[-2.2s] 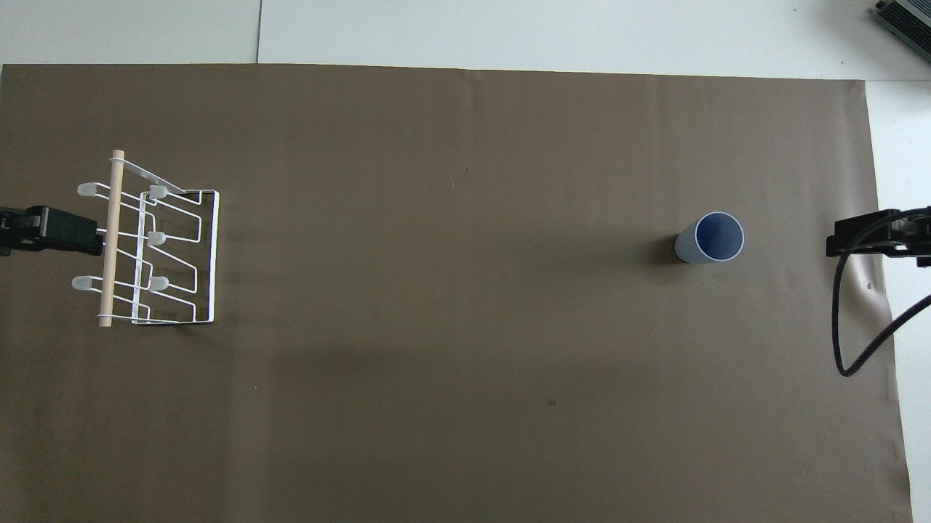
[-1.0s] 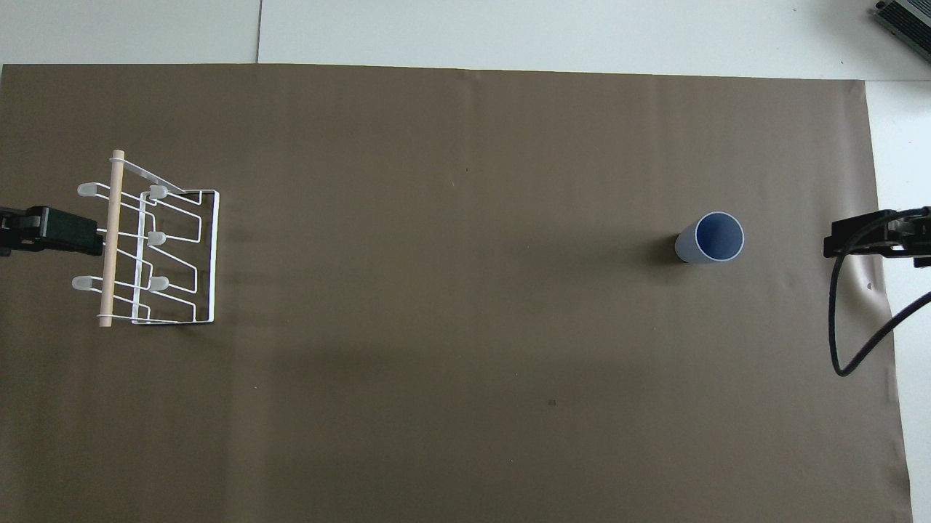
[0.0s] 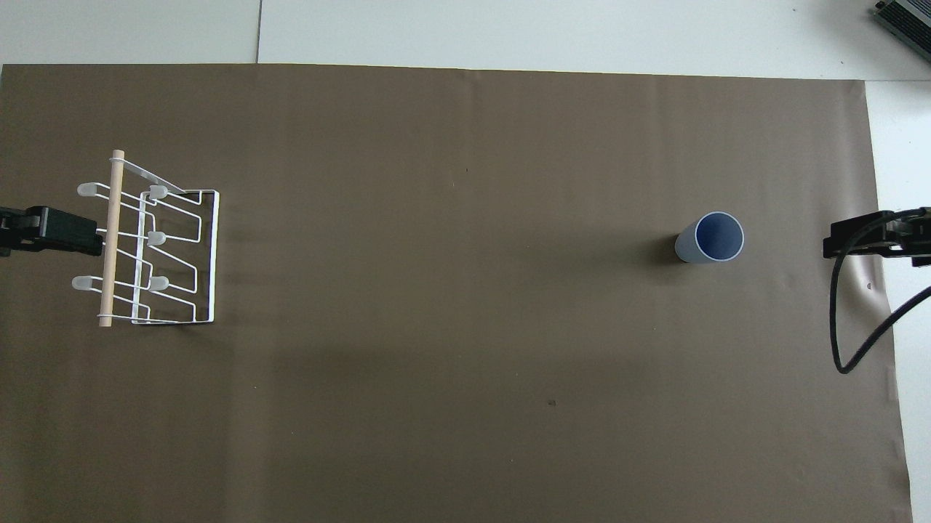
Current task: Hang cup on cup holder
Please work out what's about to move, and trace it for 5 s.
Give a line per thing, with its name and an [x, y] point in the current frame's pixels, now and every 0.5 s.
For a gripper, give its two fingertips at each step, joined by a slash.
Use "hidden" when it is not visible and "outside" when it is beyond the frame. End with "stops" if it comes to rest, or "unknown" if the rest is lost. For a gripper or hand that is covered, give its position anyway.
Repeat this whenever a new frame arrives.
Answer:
blue plastic cup: [710, 238] [710, 238] [710, 238] [710, 238] [710, 238] [709, 238] [703, 232] [682, 213] [656, 194] [603, 171] [557, 158]
robot's right gripper: [914, 257]/[831, 249] [871, 212]/[799, 212] [804, 202]/[745, 208] [769, 220]/[716, 230] [763, 226]/[713, 236] [738, 232]/[726, 234] [729, 227]/[726, 228] [702, 204]/[700, 204] [651, 188]/[650, 188] [614, 166]/[614, 165] [570, 180]/[570, 179]

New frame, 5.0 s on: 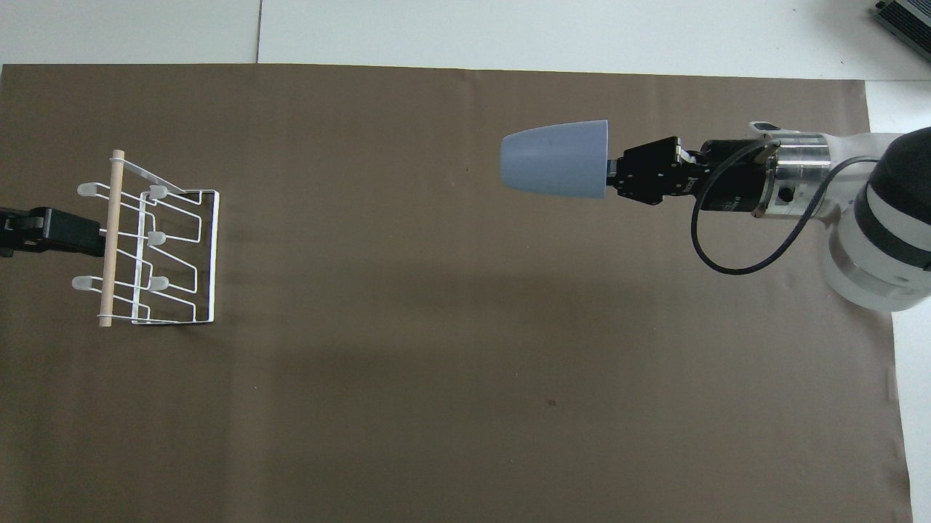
blue plastic cup: [557, 158] [494, 170] [453, 178] [439, 185] [433, 190] [433, 190] [437, 188] stops
robot's left gripper: [100, 250]/[14, 250] [158, 250]/[78, 262] [240, 218]/[178, 266] [306, 162]/[277, 240] [345, 135]/[343, 221] [380, 127]/[392, 208] [409, 134]/[421, 212] [409, 135]/[422, 212] [417, 146]/[428, 218] stops
robot's right gripper: [570, 180]/[570, 179] [514, 182]/[514, 181] [477, 195]/[477, 194] [466, 203]/[466, 201] [461, 206]/[461, 204] [462, 206]/[462, 204] [467, 203]/[467, 201] stops

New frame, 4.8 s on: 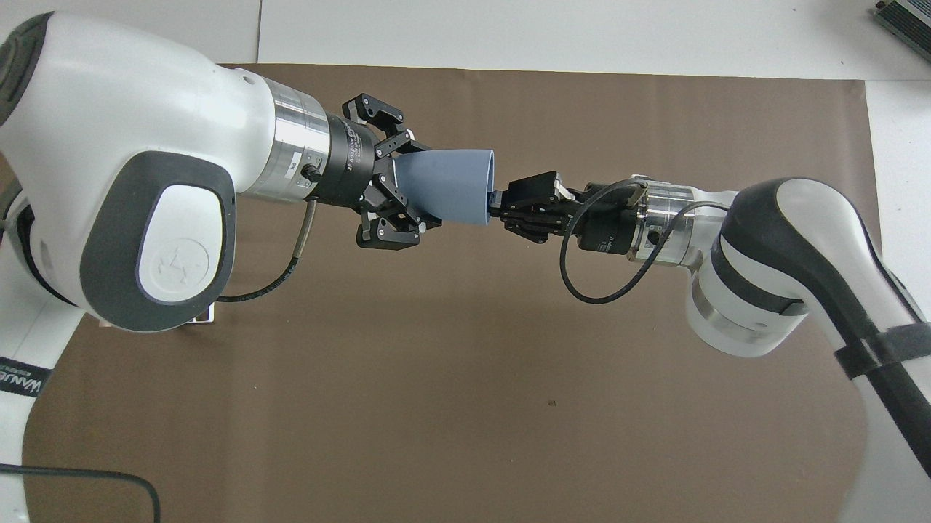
blue plastic cup: [441, 185] [435, 179] [432, 179] [417, 181] [324, 202] [223, 197] [165, 184] [145, 174] [153, 179] [170, 187] [182, 196]
robot's left gripper: [420, 154]/[429, 217] [413, 151]/[423, 211] [406, 151]/[414, 210] [377, 159]/[382, 216] [307, 176]/[299, 229] [204, 169]/[189, 221] [127, 142]/[108, 194] [116, 141]/[96, 190] [127, 155]/[106, 200] [138, 152]/[113, 202] [142, 151]/[113, 208]
robot's right gripper: [469, 202]/[468, 201] [467, 215]/[466, 194] [473, 220]/[470, 196] [535, 229]/[521, 205] [617, 222]/[575, 213] [704, 212]/[645, 213] [823, 210]/[752, 208] [910, 239]/[827, 231] [906, 245]/[823, 243] [890, 255]/[810, 247] [887, 258]/[808, 249]

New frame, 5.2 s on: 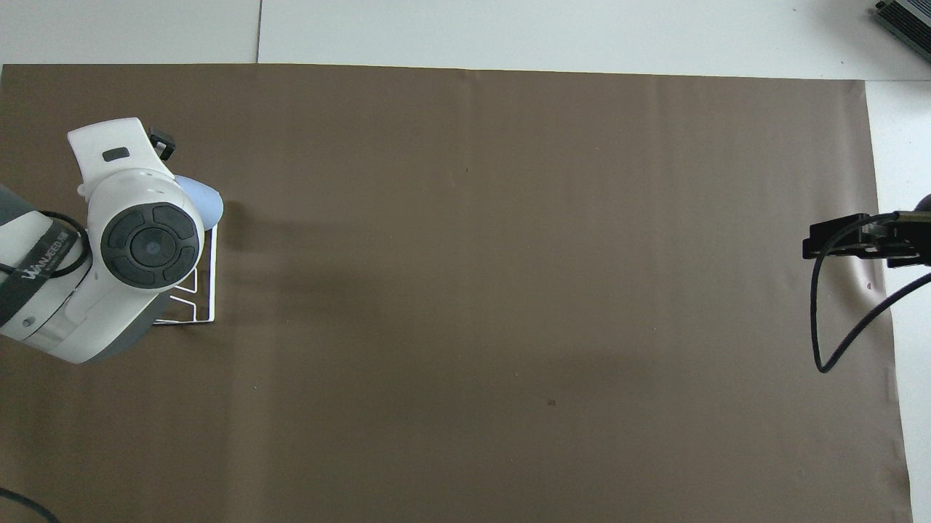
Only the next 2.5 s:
robot's left gripper: [140, 148]/[110, 206] [160, 159]/[116, 212] [162, 194]/[93, 223] [105, 229]/[26, 236] [102, 245]/[21, 249] [104, 249]/[23, 248]

